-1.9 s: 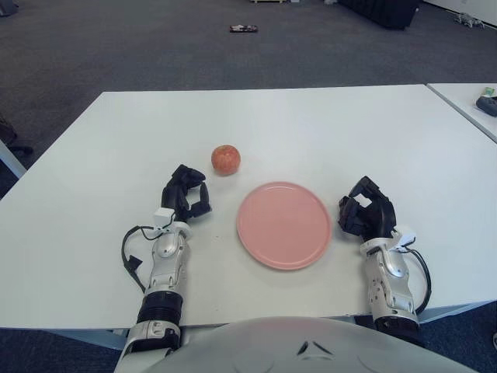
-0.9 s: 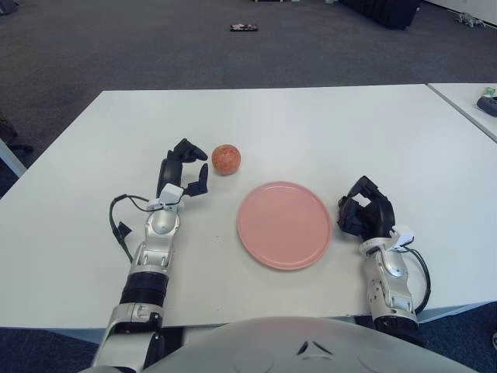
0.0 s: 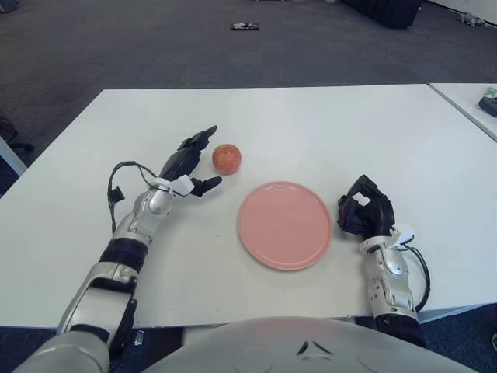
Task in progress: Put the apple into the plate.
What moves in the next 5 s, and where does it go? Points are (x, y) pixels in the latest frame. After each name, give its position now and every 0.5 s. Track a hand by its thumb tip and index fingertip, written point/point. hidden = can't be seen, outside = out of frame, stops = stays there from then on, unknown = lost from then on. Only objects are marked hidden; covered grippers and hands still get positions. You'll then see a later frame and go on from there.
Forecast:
hand on the left: (221, 179)/(216, 126) (229, 180)/(231, 123) (234, 178)/(240, 122) (237, 176)/(243, 123) (237, 178)/(244, 127) (235, 178)/(240, 129) (234, 177)/(240, 130) (235, 178)/(242, 132) (235, 177)/(243, 133) (232, 175)/(242, 143) (228, 174)/(241, 149)

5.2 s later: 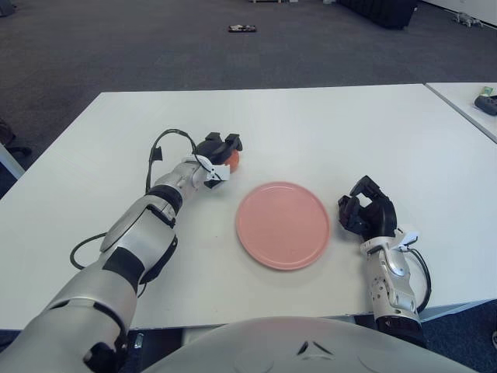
red apple: (224, 159) (224, 159) (223, 160) (222, 160) (219, 149) (216, 134) (236, 140) (257, 166) (273, 194) (273, 211) (274, 221)
hand on the left: (227, 174)/(241, 149) (225, 175)/(241, 149) (225, 175)/(240, 149) (224, 174)/(239, 150) (220, 163)/(236, 139) (215, 149)/(233, 123) (233, 157)/(254, 131) (250, 182)/(279, 162) (261, 207)/(294, 196) (260, 221)/(296, 217) (261, 229)/(297, 230)

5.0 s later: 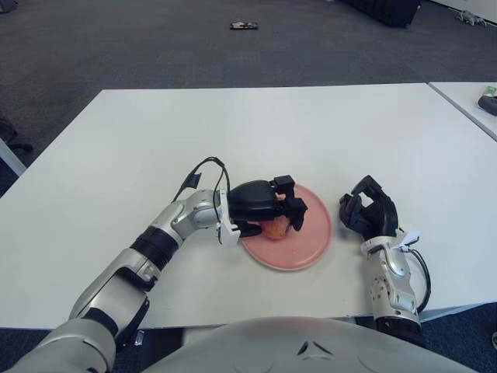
red apple: (274, 221) (278, 222) (283, 224) (290, 224) (298, 223) (299, 226) stops
hand on the left: (261, 229)/(297, 230) (266, 231)/(301, 230) (272, 236)/(309, 227) (278, 243)/(318, 217) (282, 242)/(322, 205) (277, 224)/(310, 184) (256, 187)/(278, 144) (230, 153)/(242, 120) (210, 148)/(215, 138) (214, 163)/(214, 157) (213, 171)/(214, 165)

